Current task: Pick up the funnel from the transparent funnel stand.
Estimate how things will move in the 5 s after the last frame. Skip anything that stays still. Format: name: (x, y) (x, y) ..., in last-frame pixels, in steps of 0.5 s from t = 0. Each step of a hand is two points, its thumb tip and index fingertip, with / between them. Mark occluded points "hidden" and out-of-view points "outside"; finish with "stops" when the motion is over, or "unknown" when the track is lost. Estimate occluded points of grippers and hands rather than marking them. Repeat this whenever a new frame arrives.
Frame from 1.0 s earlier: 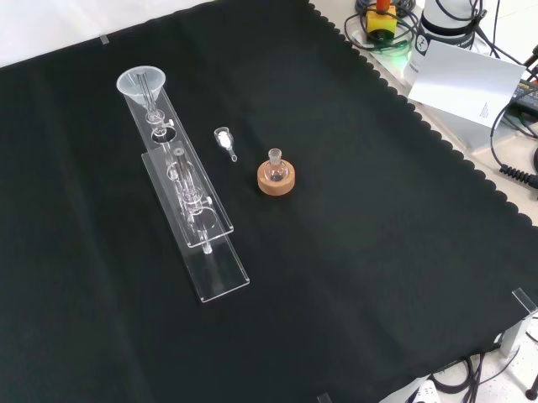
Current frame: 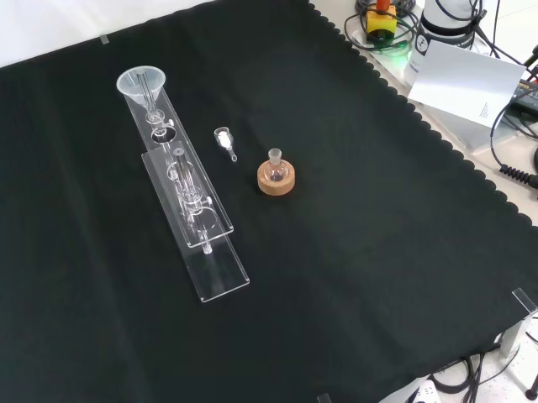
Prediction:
white five-fingered robot hand: outside outside outside outside outside outside (181, 35)/(107, 23) (180, 52)/(103, 47) (182, 68)/(104, 66) (184, 78)/(104, 77) (184, 85)/(104, 84)

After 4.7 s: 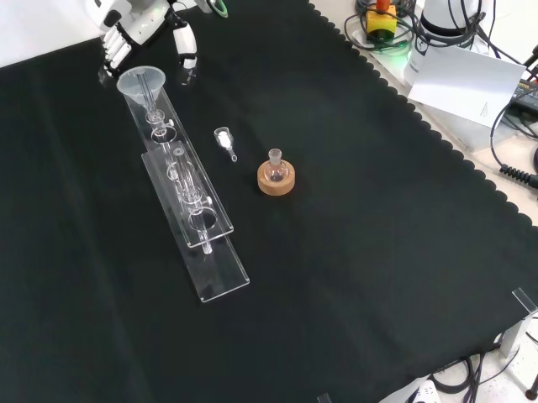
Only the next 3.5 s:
translucent plastic funnel: (143, 87) (143, 87) (143, 87) (145, 87) (146, 86) (148, 83) (146, 71) (148, 49)
white five-fingered robot hand: (185, 82)/(104, 81) (184, 86)/(103, 86) (182, 91)/(102, 91) (182, 89)/(105, 91) (182, 88)/(108, 91) (183, 84)/(109, 87) (182, 73)/(107, 74) (184, 51)/(106, 51)

